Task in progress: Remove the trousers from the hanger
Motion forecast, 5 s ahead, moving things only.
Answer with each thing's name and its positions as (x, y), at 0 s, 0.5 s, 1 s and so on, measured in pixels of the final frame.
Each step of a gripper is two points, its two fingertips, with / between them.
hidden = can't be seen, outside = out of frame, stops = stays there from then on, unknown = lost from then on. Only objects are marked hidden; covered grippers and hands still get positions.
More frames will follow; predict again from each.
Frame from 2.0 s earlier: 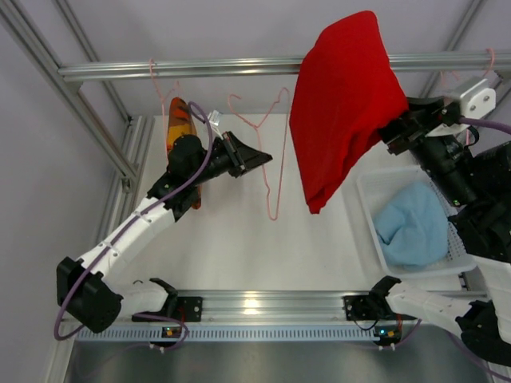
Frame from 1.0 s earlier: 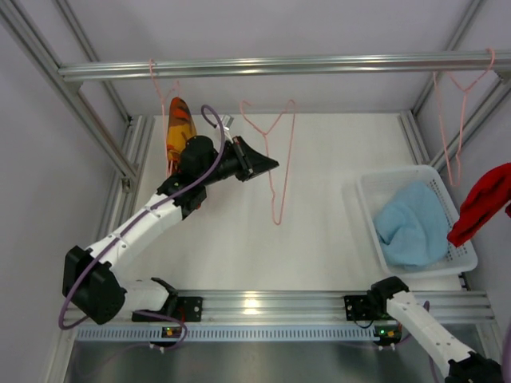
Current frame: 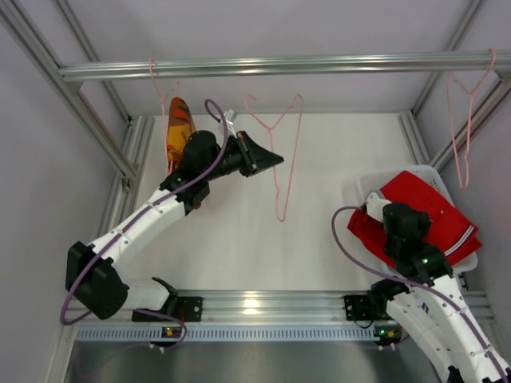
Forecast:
pink wire hanger: (283, 148) (283, 147) (285, 149) (278, 151) (284, 156) (285, 153) (287, 153) (294, 167) (314, 165) (359, 137) (395, 120)
robot's left gripper: (282, 159)/(283, 159) (283, 160)/(283, 160) (285, 163)/(286, 163) (280, 163)/(281, 162) (287, 168)/(288, 168) (290, 166)/(291, 166) (284, 166)/(299, 164) (275, 158)/(299, 161) (269, 148)/(292, 159) (253, 141)/(277, 153) (252, 131)/(276, 141)
robot's right gripper: (424, 216)/(426, 213) (393, 220)/(418, 196) (355, 196)/(376, 173) (302, 191)/(310, 180) (285, 189)/(290, 181) (277, 195)/(283, 188) (279, 191)/(279, 190) (310, 191)/(310, 191) (330, 186)/(331, 185) (375, 175)/(375, 175) (400, 150)/(401, 150)

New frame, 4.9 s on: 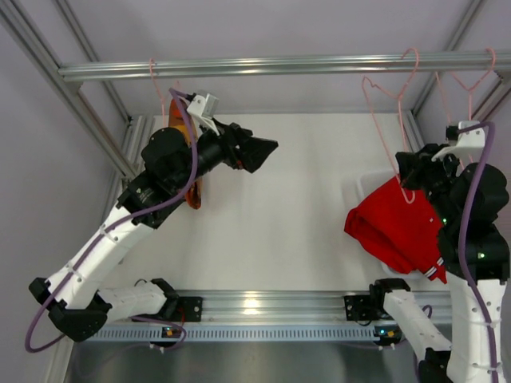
orange camouflage trousers: (184, 153) (184, 153) (184, 153) (184, 153) (184, 153) (184, 153) (185, 156) (185, 158) (184, 156) (189, 149) (214, 141)
pink wire hanger: (394, 121) (402, 113) (411, 116) stops
pink wire hanger: (167, 124) (167, 124) (167, 124) (167, 124) (167, 124) (167, 124) (167, 124) (167, 124) (167, 124) (175, 118) (197, 115)
robot's left gripper: (252, 132)/(276, 142) (238, 129)/(263, 135) (203, 129)/(227, 129) (162, 127)/(190, 124) (150, 135)/(183, 132) (156, 137)/(186, 133) (168, 148)/(176, 139) (176, 137)/(177, 133) (183, 138)/(183, 135) (189, 132)/(189, 132) (213, 126)/(213, 126)
robot's right gripper: (400, 152)/(400, 152) (404, 139)/(405, 139) (409, 142)/(412, 142) (391, 134)/(430, 131) (374, 133)/(408, 122) (366, 140)/(396, 127) (366, 147)/(396, 132) (365, 150)/(395, 134) (365, 149)/(394, 134) (363, 151)/(392, 137) (360, 157)/(388, 143)

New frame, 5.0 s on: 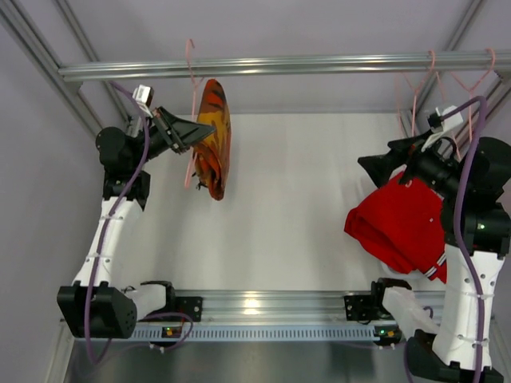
orange camouflage trousers: (212, 140) (241, 160) (233, 171) (236, 172) (240, 162) (244, 154) (250, 148) (249, 146) (245, 144) (262, 148) (280, 176)
pink wire hanger: (196, 114) (226, 134) (226, 142) (228, 140) (229, 132) (229, 130) (232, 130) (232, 131) (230, 131) (234, 139) (247, 156)
robot's left gripper: (213, 126)/(213, 126) (236, 151)/(236, 151) (240, 153)/(240, 153) (242, 151)/(242, 151) (245, 146)/(245, 146) (244, 145)/(244, 145) (245, 145)/(245, 145) (247, 148)/(247, 148) (249, 146)/(249, 146) (247, 160)/(247, 160) (253, 177)/(253, 177)
robot's right gripper: (360, 157)/(388, 143) (319, 166)/(339, 144) (263, 203)/(281, 174) (232, 200)/(253, 173) (221, 192)/(243, 166) (236, 175)/(258, 155) (253, 159)/(256, 156) (253, 161)/(271, 146) (253, 154)/(255, 151) (268, 150)/(270, 147) (290, 149)/(293, 145)

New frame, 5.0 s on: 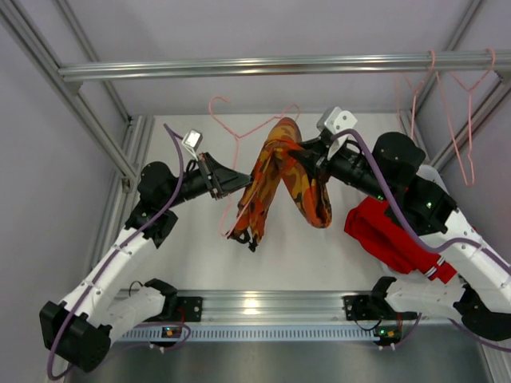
orange camouflage trousers: (282, 178) (296, 159) (333, 125) (422, 125) (475, 168) (449, 180) (448, 212) (436, 224) (433, 227) stops
pink wire hanger: (248, 157) (249, 164) (249, 172) (250, 175) (252, 172) (254, 168) (254, 167) (254, 167) (250, 167) (242, 146) (248, 112)
pink wire hanger: (462, 112) (456, 112) (461, 112) (458, 112) (458, 103) (452, 88) (456, 107) (456, 113) stops
robot's left gripper: (253, 178)/(253, 178) (254, 184)/(254, 184) (255, 192)/(255, 192) (257, 194)/(257, 194) (259, 191)/(259, 191) (259, 187)/(259, 187) (260, 186)/(260, 186) (260, 186)/(260, 186) (254, 193)/(254, 193) (246, 173)/(246, 173) (259, 136)/(259, 136)
robot's right gripper: (290, 149)/(293, 145) (301, 129)/(304, 124) (343, 84)/(348, 79) (509, 69)/outside outside (466, 149)/(470, 147) (449, 204)/(453, 201) (407, 225)/(409, 223) (392, 215)/(419, 188) (376, 190)/(410, 162) (371, 180)/(406, 154)

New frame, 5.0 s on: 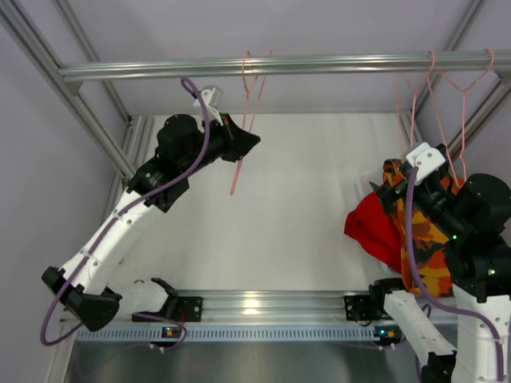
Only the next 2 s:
robot's left gripper: (258, 138)/(258, 138) (264, 122)/(264, 122) (263, 142)/(268, 140) (235, 146)/(261, 144) (198, 138)/(227, 146)
robot's right gripper: (371, 180)/(406, 154) (371, 183)/(406, 157) (373, 185)/(408, 159) (371, 182)/(407, 156) (359, 166)/(392, 145)

